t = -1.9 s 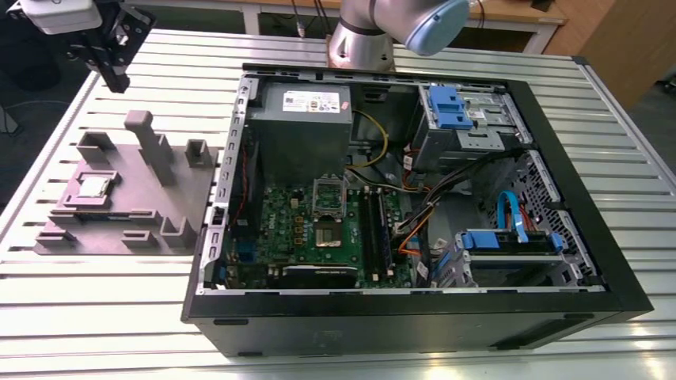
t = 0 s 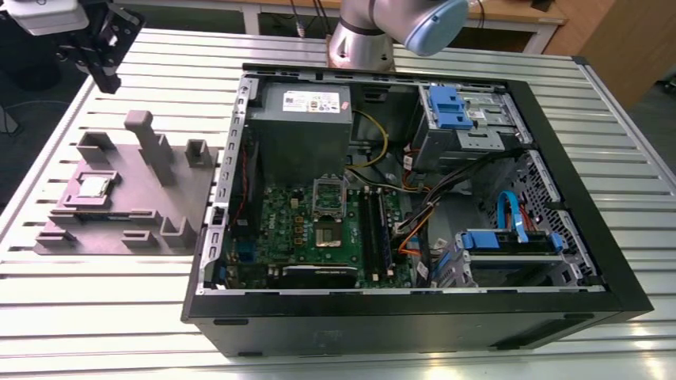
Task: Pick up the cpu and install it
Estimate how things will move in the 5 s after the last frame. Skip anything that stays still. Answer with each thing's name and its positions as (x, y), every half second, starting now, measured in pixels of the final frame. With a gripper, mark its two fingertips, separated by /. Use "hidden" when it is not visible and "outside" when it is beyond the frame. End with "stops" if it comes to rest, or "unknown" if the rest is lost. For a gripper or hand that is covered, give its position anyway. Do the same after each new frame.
gripper: (111, 94)/(111, 94) (108, 94)/(107, 94) (103, 94)/(103, 94) (99, 95)/(99, 95) (96, 95)/(96, 95) (95, 95)/(95, 95) (93, 95)/(93, 95) (91, 95)/(91, 95) stops

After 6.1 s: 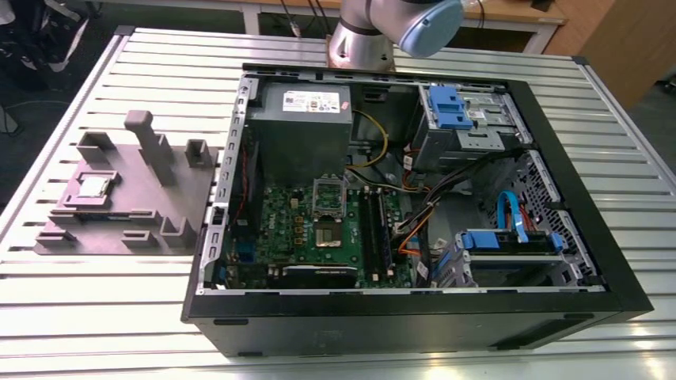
gripper: (64, 92)/(63, 92) (48, 92)/(48, 92) (42, 95)/(42, 95) (34, 97)/(34, 97) (28, 98)/(27, 98) (23, 99)/(23, 99) (23, 99)/(23, 99) (23, 99)/(22, 99) (23, 99)/(22, 99) (36, 99)/(8, 97) (42, 98)/outside

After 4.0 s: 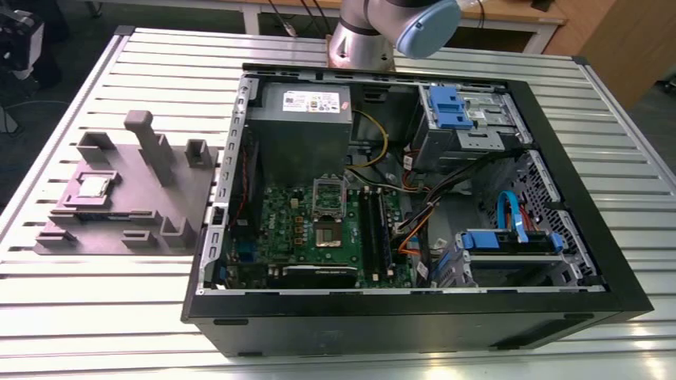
gripper: (23, 99)/(22, 99) (36, 99)/(8, 97) (42, 98)/outside (45, 97)/outside (45, 97)/outside (46, 98)/outside stops

